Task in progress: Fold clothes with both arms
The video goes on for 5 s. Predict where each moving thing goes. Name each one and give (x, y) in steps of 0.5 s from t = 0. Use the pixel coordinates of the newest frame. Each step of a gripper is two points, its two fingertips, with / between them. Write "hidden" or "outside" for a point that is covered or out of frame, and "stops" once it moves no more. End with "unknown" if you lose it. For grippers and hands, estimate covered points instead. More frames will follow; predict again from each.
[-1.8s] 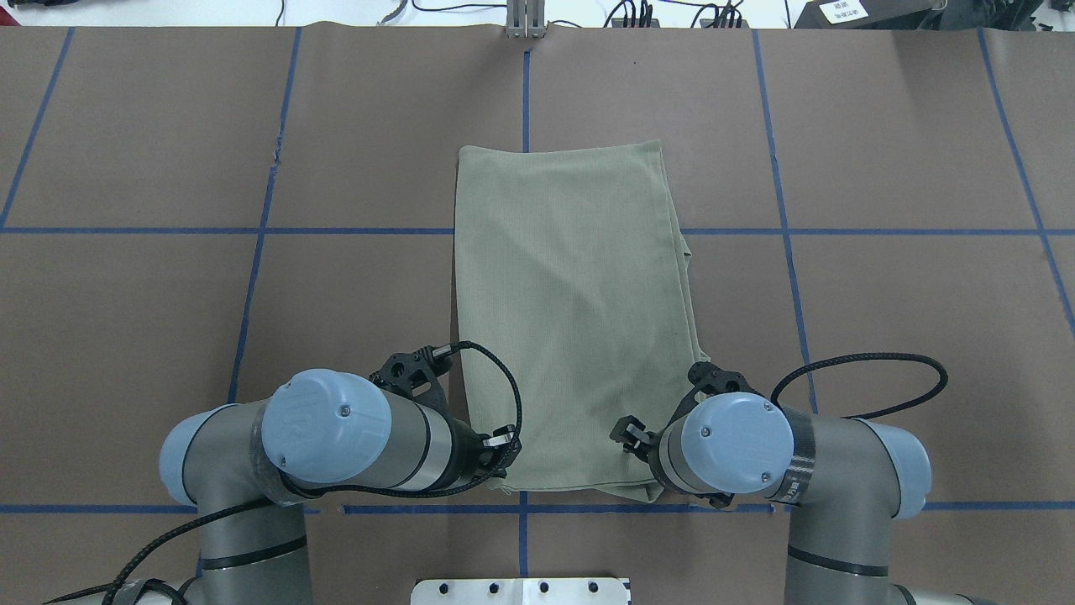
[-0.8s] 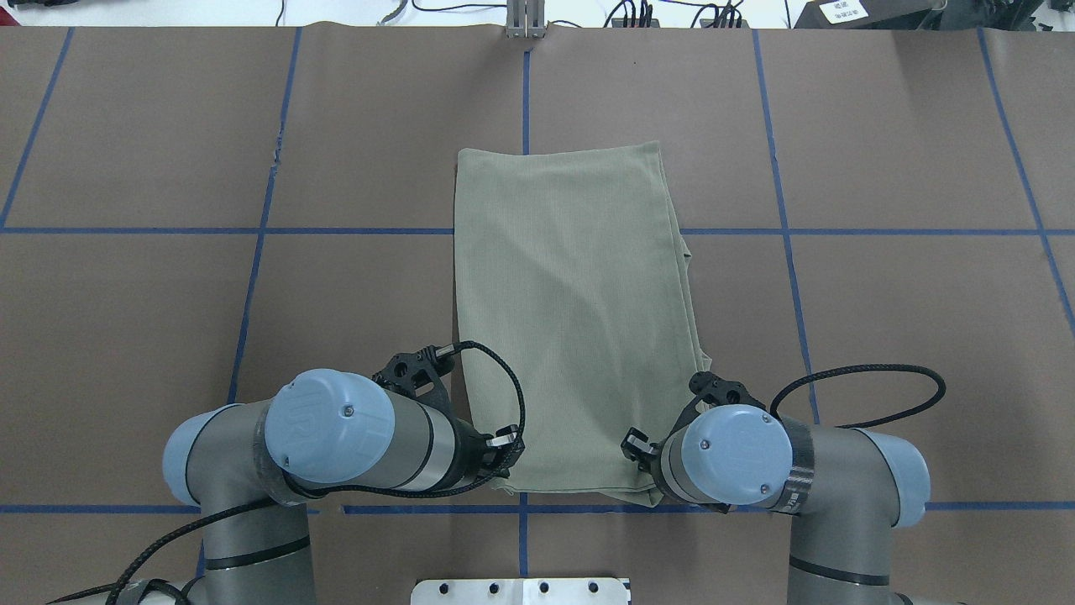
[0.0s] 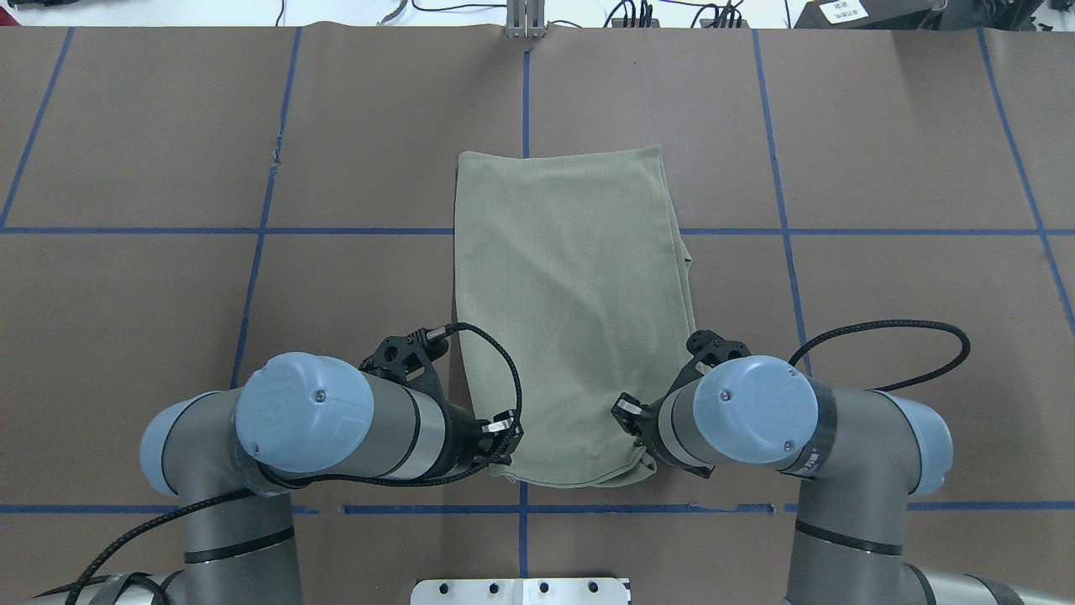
olive green garment: (573, 318) (572, 297) (572, 277) (571, 257) (570, 251) stops
robot's left gripper: (501, 457)/(506, 455) (500, 453)/(505, 451) (487, 359)/(492, 356) (485, 255)/(489, 253) (491, 205)/(495, 202) (465, 156)/(485, 141) (400, 114)/(450, 78) (278, 101)/(333, 75) (121, 105)/(182, 96) (15, 132)/(78, 136) outside/(12, 178)
robot's right gripper: (643, 439)/(646, 441) (658, 401)/(661, 404) (647, 308)/(650, 310) (627, 231)/(630, 233) (619, 200)/(621, 202) (630, 165)/(649, 181) (625, 118)/(671, 155) (633, 109)/(689, 133) (781, 83)/(845, 88) (937, 125)/(996, 118) (1027, 166)/outside

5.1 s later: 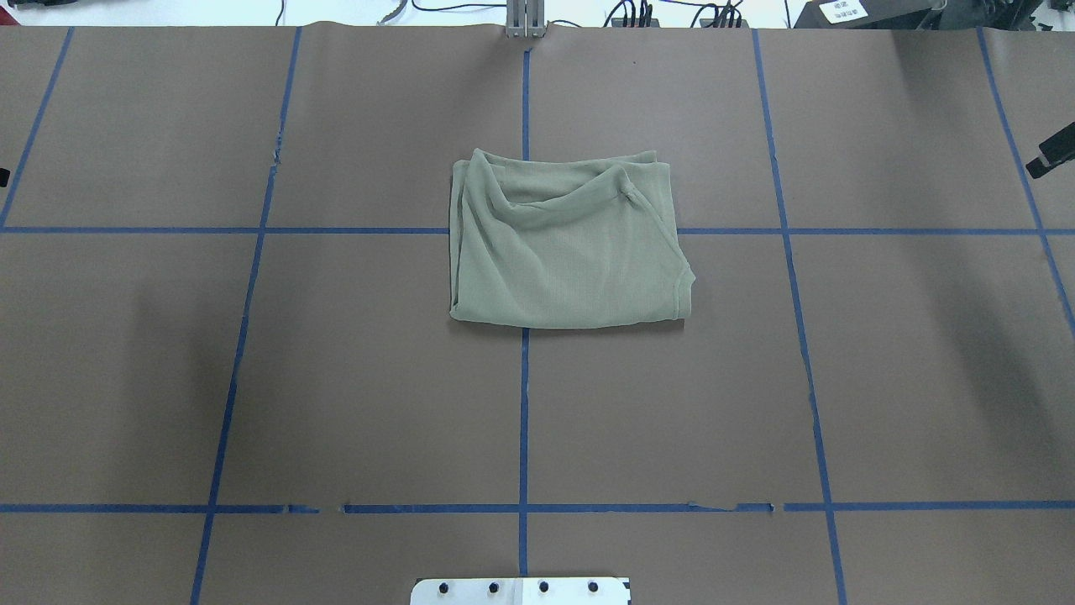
robot's left gripper: outside/(5, 180) outside outside outside outside outside outside outside stops
robot's right gripper: (1035, 171)/outside (1071, 183)/outside outside outside outside outside outside outside outside outside outside

